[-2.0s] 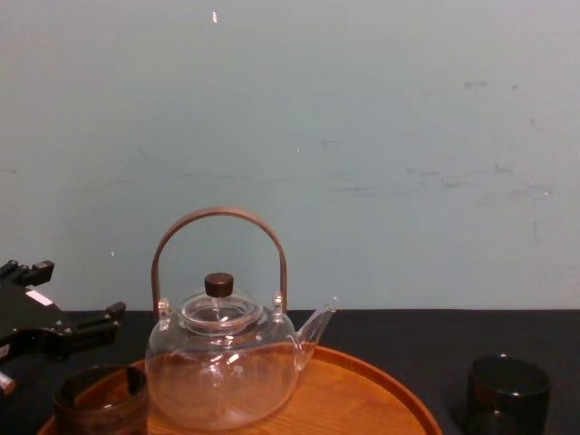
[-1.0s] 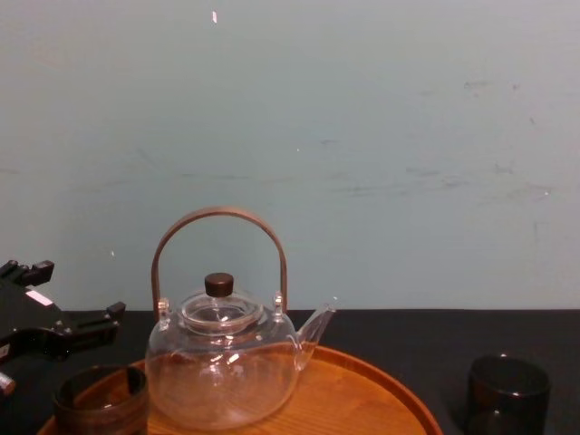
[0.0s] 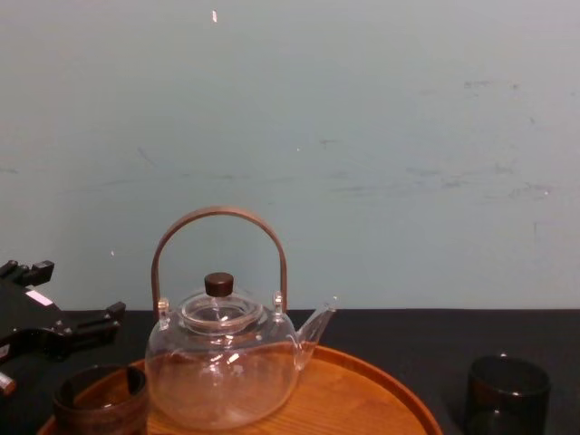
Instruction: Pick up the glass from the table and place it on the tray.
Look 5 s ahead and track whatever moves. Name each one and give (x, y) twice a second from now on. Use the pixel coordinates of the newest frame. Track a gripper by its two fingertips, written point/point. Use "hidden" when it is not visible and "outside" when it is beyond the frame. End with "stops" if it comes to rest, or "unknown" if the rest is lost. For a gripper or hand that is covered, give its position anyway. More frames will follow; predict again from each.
dark smoked glass: hidden hidden hidden hidden hidden (409, 397) (375, 400) (337, 413) (329, 429) (326, 433) hidden
right gripper: outside outside outside outside outside (387, 417)/(427, 357) (355, 422)/(395, 363) (318, 433)/(357, 388) (312, 433)/(351, 425) (310, 433)/(351, 433) (309, 433)/(353, 433)

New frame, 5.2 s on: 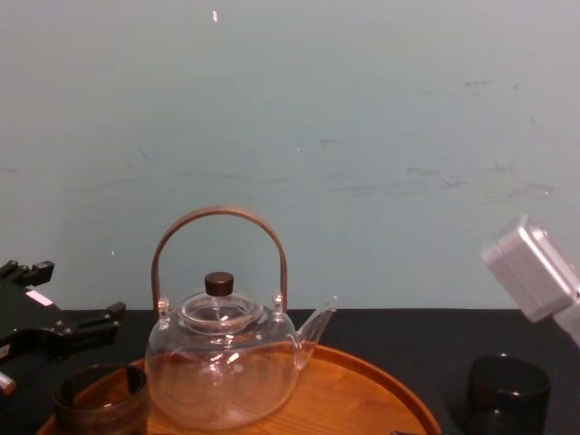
right gripper: (308, 433)/(354, 433) (304, 433)/(357, 433) (330, 433)/(374, 433) (411, 433)/(453, 412) (491, 433)/(532, 390) (534, 410)/(573, 369) (544, 411)/(578, 373) (529, 416)/(577, 382) (504, 413)/(561, 383) (483, 408)/(539, 378) (474, 407)/(529, 376)

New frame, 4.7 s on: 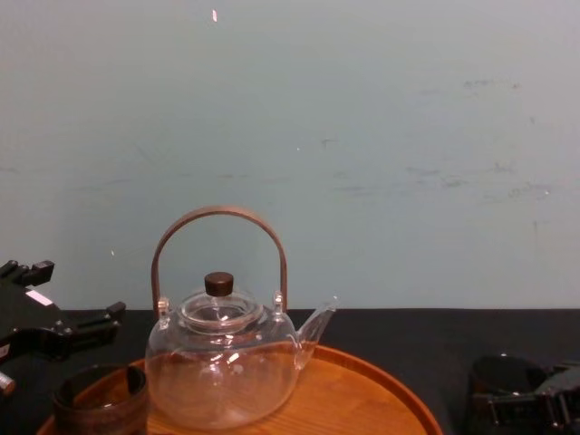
dark smoked glass: (507, 399) (507, 399) (508, 399) (498, 379) (467, 355) (413, 341) (373, 355) (354, 374) (357, 388) (363, 397) (364, 399)
right gripper: (477, 407)/(530, 376) (472, 407)/(528, 376) (473, 406)/(527, 377) (464, 384)/(516, 355) (436, 357)/(485, 328) (386, 343)/(431, 312) (345, 360)/(388, 325) (326, 381)/(369, 343) (329, 397)/(371, 360) (334, 409)/(375, 371) (334, 411)/(377, 372)

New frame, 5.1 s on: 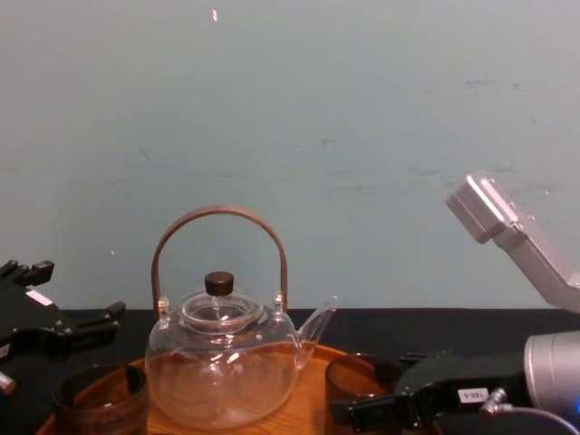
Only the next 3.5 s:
right gripper: (334, 411)/(377, 372) (333, 412)/(379, 372) (372, 400)/(412, 358) (445, 384)/(486, 346) (506, 340)/(554, 309) (526, 318)/(578, 293) (523, 323)/(578, 300) (520, 328)/(578, 308)

